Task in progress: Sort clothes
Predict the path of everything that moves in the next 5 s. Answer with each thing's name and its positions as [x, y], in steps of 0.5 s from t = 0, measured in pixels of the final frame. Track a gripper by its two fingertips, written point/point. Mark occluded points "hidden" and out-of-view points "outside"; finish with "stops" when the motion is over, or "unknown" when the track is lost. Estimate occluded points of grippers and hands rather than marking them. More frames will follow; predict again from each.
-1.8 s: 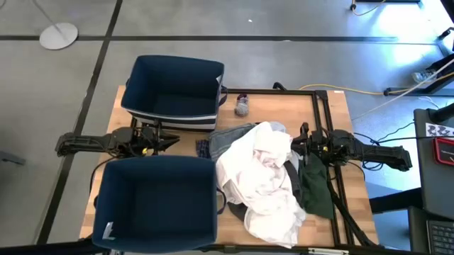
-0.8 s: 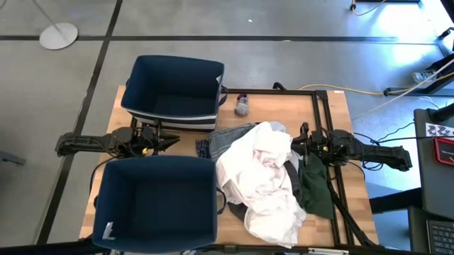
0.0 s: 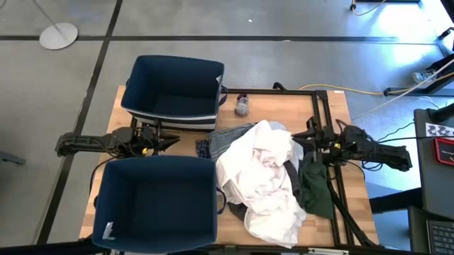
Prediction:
large white shirt: [260, 183] [260, 183] [260, 183] [260, 183] [260, 183] [260, 183] [260, 183] [260, 183] [260, 183] [259, 178] [257, 168]
small white cloth: [274, 145] [275, 143] [275, 143] [275, 143] [275, 143] [275, 143] [275, 143] [275, 143] [275, 143] [277, 139] [283, 132]
right gripper: [292, 138]/[291, 135] [301, 125]/[300, 122] [281, 133]/[281, 129] [263, 144]/[263, 137] [251, 160]/[253, 144] [250, 175]/[253, 148] [252, 178]/[255, 149] [253, 176]/[254, 155] [254, 169]/[255, 162] [254, 158]/[254, 154] [253, 140]/[254, 137]

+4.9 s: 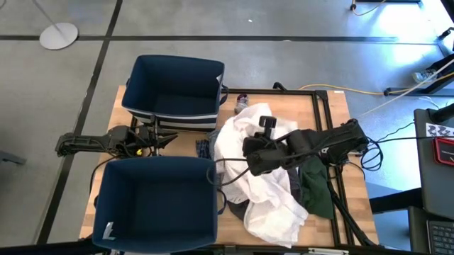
large white shirt: [258, 174] [252, 147] [244, 117] [225, 81] [212, 59] [201, 79] [209, 99] [209, 103] [209, 109] stops
small white cloth: [279, 135] [292, 125] stops
right gripper: [253, 148]/[254, 145] [252, 110]/[254, 107] [244, 72]/[245, 69] [236, 47]/[238, 44] [228, 33]/[231, 30] [202, 46]/[204, 43] [198, 69]/[200, 66] [199, 74]/[202, 69] [204, 80]/[214, 66] [226, 97]/[236, 81] [243, 118]/[250, 99]

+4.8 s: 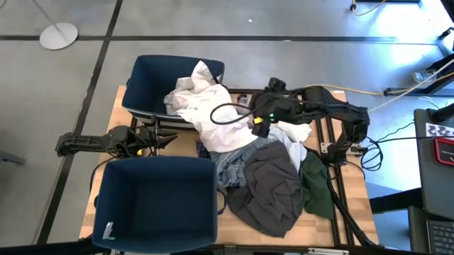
large white shirt: [209, 111] [209, 111] [209, 111] [209, 111] [208, 111] [206, 109] [202, 104] [203, 102] stops
right gripper: [243, 118]/[251, 99] [242, 120]/[249, 99] [241, 121]/[246, 100] [234, 123]/[240, 104] [226, 126]/[232, 110] [220, 123]/[225, 113] [217, 107]/[219, 103] [211, 73]/[212, 70] [196, 77]/[201, 68] [203, 86]/[210, 67] [212, 97]/[218, 78]

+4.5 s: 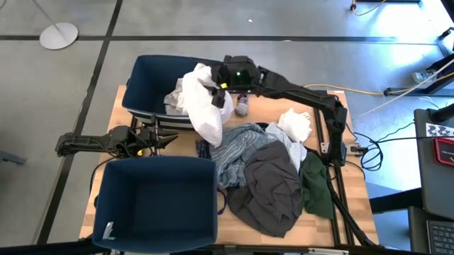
large white shirt: [199, 101] [199, 101] [199, 101] [199, 101] [199, 103] [196, 103] [194, 90] stops
right gripper: [203, 86]/[210, 67] [212, 97]/[218, 78] [221, 107]/[227, 89] [230, 117]/[235, 100] [220, 129]/[223, 113] [211, 125]/[219, 108] [211, 81]/[219, 65] [214, 83]/[222, 66] [216, 85]/[225, 67] [219, 86]/[228, 68] [228, 82]/[237, 65]

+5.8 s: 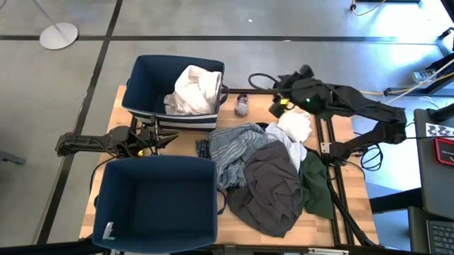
small white cloth: [294, 125] [294, 125] [294, 125] [295, 126] [296, 126] [293, 122] [280, 106] [253, 85] [241, 71] [224, 71] [201, 77]
right gripper: [272, 94]/[278, 76] [279, 108]/[288, 93] [286, 121]/[296, 107] [288, 124]/[297, 113] [289, 127]/[296, 119] [288, 119]/[291, 116] [277, 101]/[279, 98] [260, 74]/[262, 71] [250, 56]/[253, 53] [230, 52]/[232, 50] [202, 60]/[204, 58]

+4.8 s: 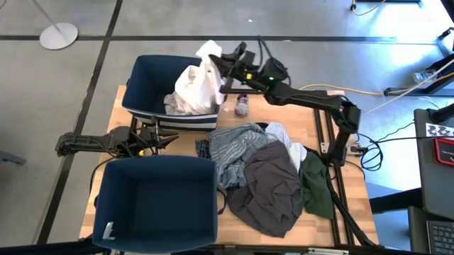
small white cloth: [209, 73] [189, 83] [182, 91] [191, 95] stops
right gripper: [209, 56]/[210, 54] [193, 67]/[195, 64] [192, 73]/[196, 62] [212, 93]/[216, 78] [237, 135]/[241, 117] [248, 168]/[251, 148] [249, 172]/[252, 150] [251, 177]/[253, 152] [250, 188]/[255, 167] [248, 199]/[257, 181] [247, 205]/[257, 187]

